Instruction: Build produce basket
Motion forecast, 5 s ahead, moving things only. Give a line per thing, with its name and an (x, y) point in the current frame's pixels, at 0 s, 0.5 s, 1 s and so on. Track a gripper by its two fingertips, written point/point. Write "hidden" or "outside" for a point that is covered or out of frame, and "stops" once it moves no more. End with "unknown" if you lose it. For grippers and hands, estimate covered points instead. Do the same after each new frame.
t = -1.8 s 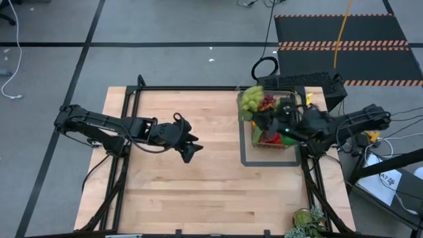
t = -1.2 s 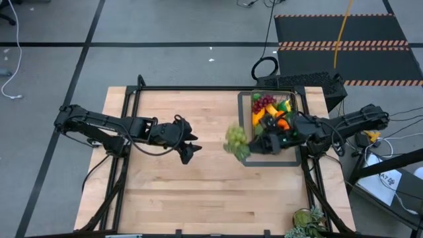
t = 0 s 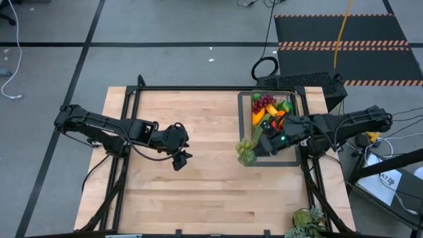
green grape bunch: (246, 152) (263, 127) (273, 114) (275, 111) (273, 113) (270, 119) (266, 127) stops
robot's left gripper: (189, 147)/(192, 156) (189, 147)/(193, 156) (190, 141)/(195, 149) (190, 141)/(195, 148) (190, 142)/(195, 149) (190, 143)/(195, 149) (193, 146)/(199, 151) (200, 130)/(204, 138) (179, 111)/(181, 116) (170, 120)/(170, 120) (174, 123)/(174, 124)
robot's right gripper: (246, 156)/(247, 157) (265, 127)/(266, 128) (273, 116)/(275, 117) (274, 113)/(276, 113) (272, 120)/(275, 119) (274, 128)/(280, 127) (282, 129)/(282, 127) (287, 116)/(286, 114) (286, 105)/(286, 105) (270, 108)/(270, 108) (256, 133)/(256, 133)

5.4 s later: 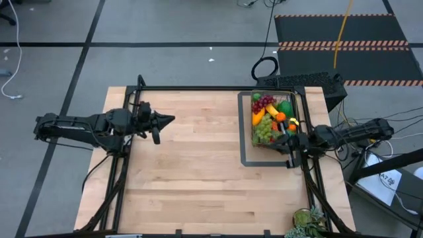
robot's left gripper: (176, 118)/(176, 118) (176, 117)/(176, 117) (176, 120)/(176, 120) (176, 122)/(176, 122) (169, 130)/(169, 130) (163, 138)/(163, 139) (164, 144)/(164, 144) (166, 141)/(166, 141) (166, 138)/(166, 139) stops

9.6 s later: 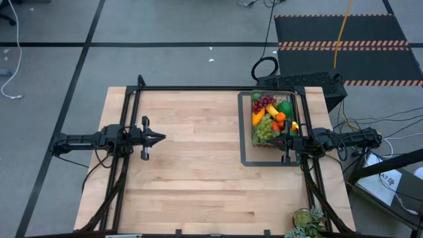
robot's right gripper: (266, 142)/(266, 142) (266, 142)/(266, 142) (266, 142)/(266, 142) (266, 144)/(266, 144) (266, 144)/(266, 144) (266, 144)/(266, 144) (266, 144)/(266, 144) (266, 144)/(266, 144) (266, 133)/(266, 133) stops

